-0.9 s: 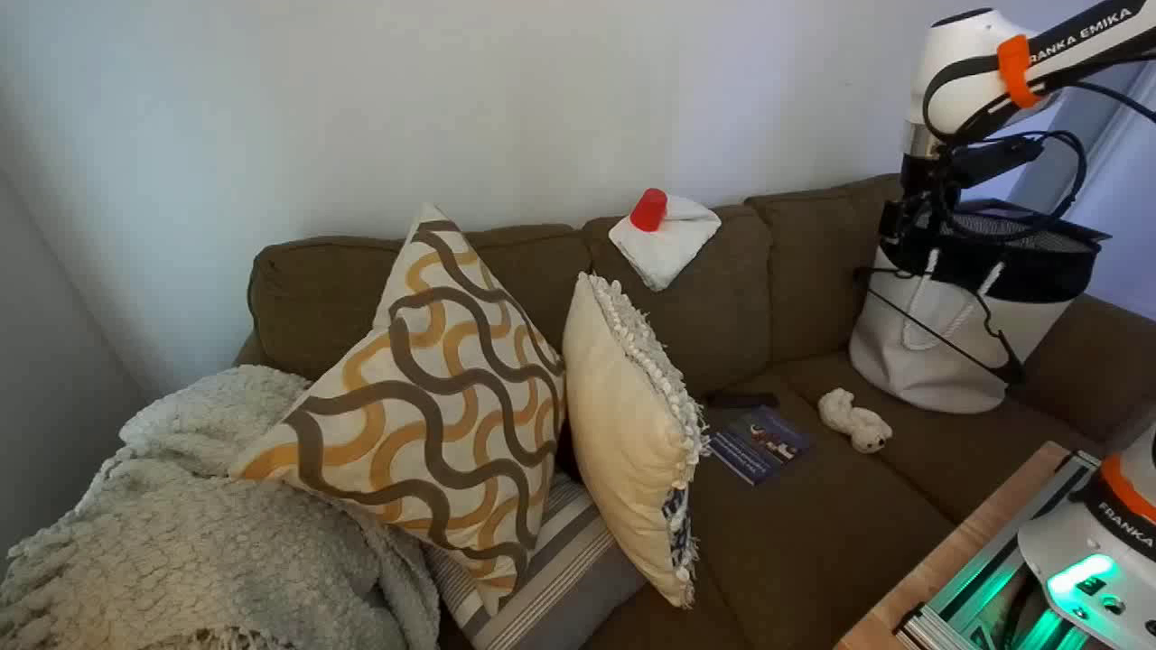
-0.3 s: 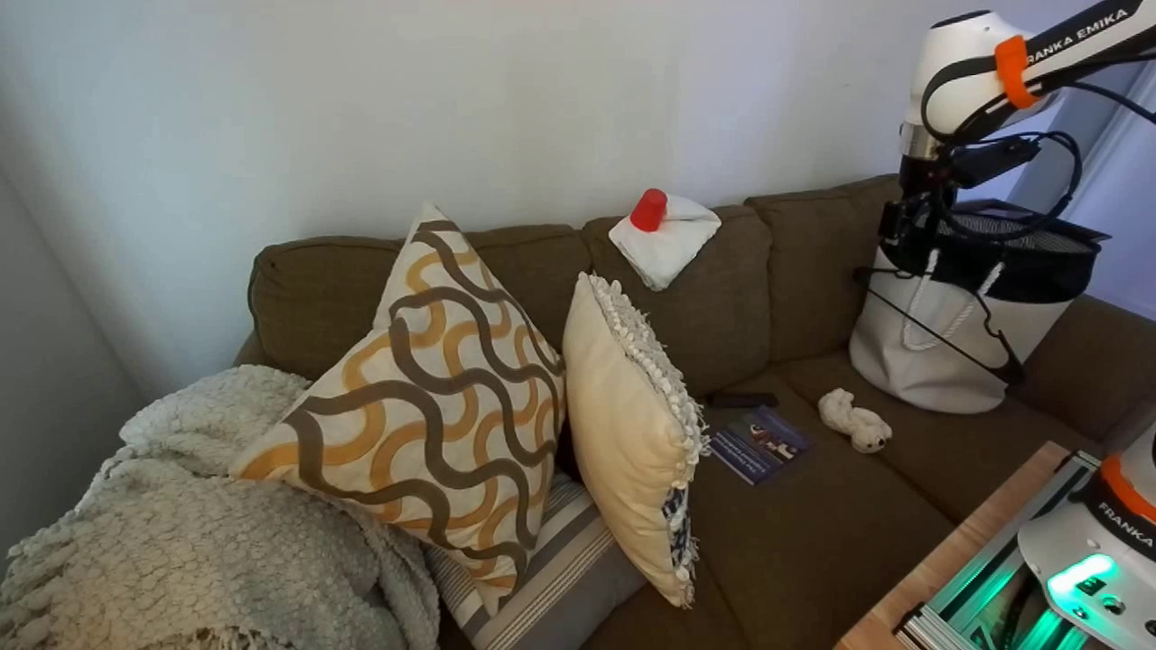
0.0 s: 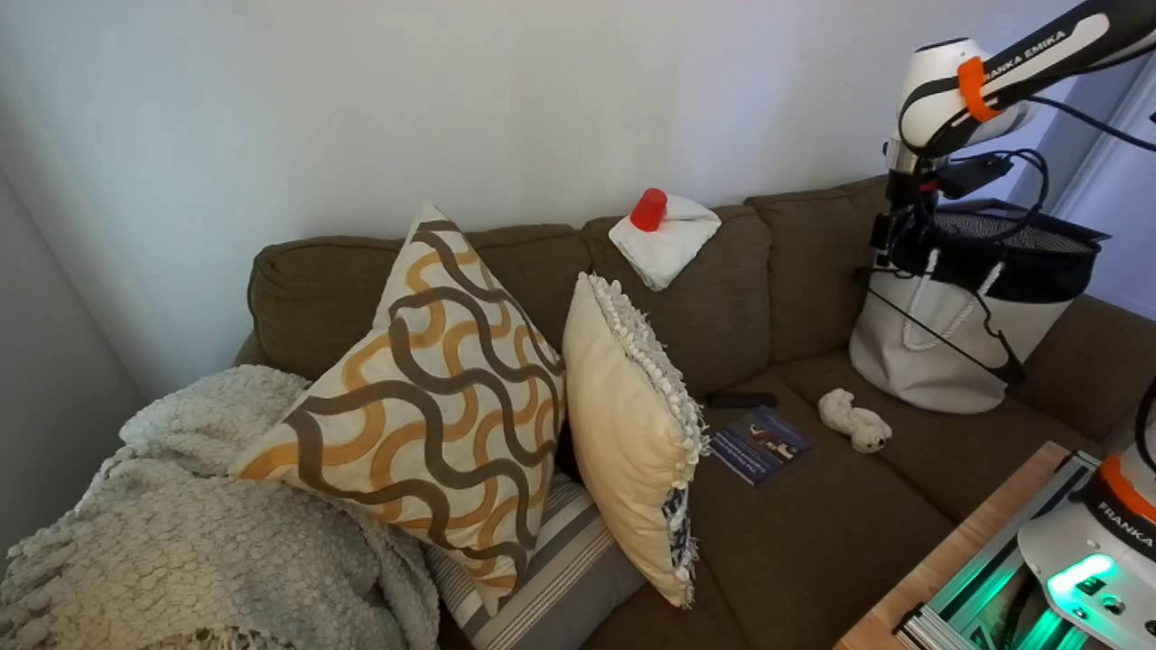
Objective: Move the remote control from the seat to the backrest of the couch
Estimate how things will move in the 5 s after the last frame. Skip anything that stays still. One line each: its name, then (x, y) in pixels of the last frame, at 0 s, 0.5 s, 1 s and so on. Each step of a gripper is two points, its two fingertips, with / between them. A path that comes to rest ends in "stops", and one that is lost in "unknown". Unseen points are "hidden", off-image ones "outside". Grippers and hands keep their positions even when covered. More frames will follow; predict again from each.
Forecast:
gripper: (912, 248)/(885, 265) (872, 299)/(850, 313) (866, 303)/(845, 317) (834, 312)/(829, 333) (828, 314)/(825, 335) (792, 332)/(795, 352) (789, 368)/(797, 386) (784, 376)/(792, 395) (760, 375)/(763, 397) (743, 383)/(743, 406) (741, 399)/(742, 411)

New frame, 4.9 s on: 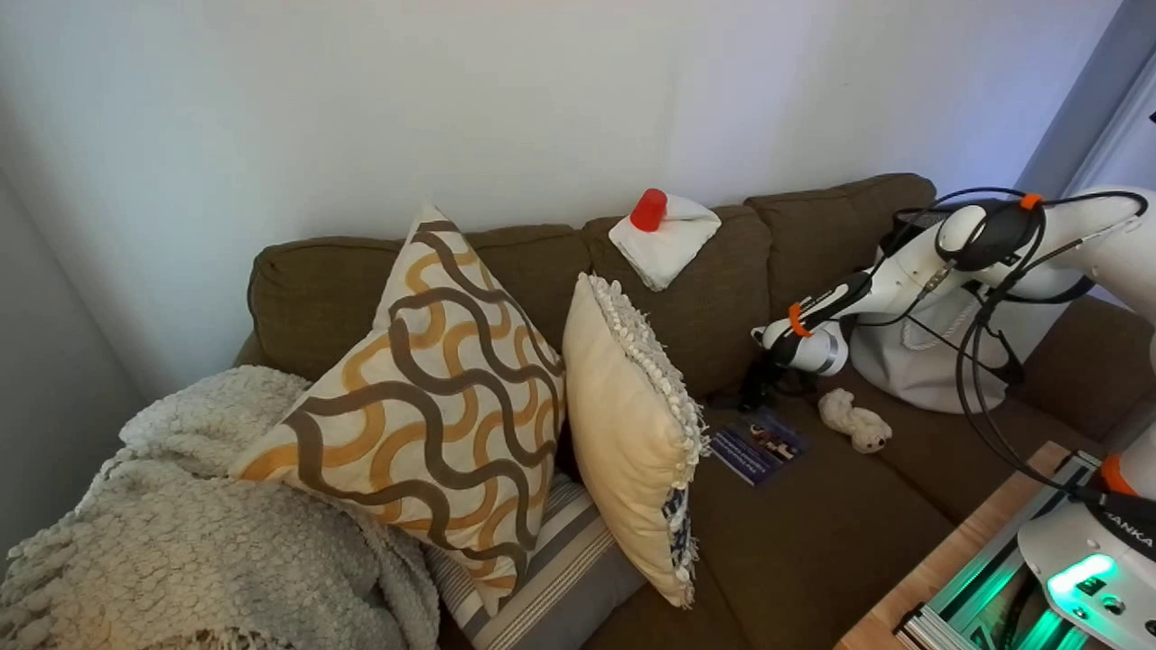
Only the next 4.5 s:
black remote control: (741, 399) (741, 398) (750, 377) (768, 301) (780, 246) (790, 191) (795, 195) (798, 203) (754, 204) (737, 198)
gripper: (741, 396)/(742, 411) (739, 395)/(742, 406) (748, 373)/(754, 385) (766, 295)/(765, 311) (779, 273)/(776, 288) (792, 190)/(781, 202) (809, 178)/(796, 188) (807, 197)/(793, 205) (752, 204)/(738, 212) (742, 195)/(728, 202)

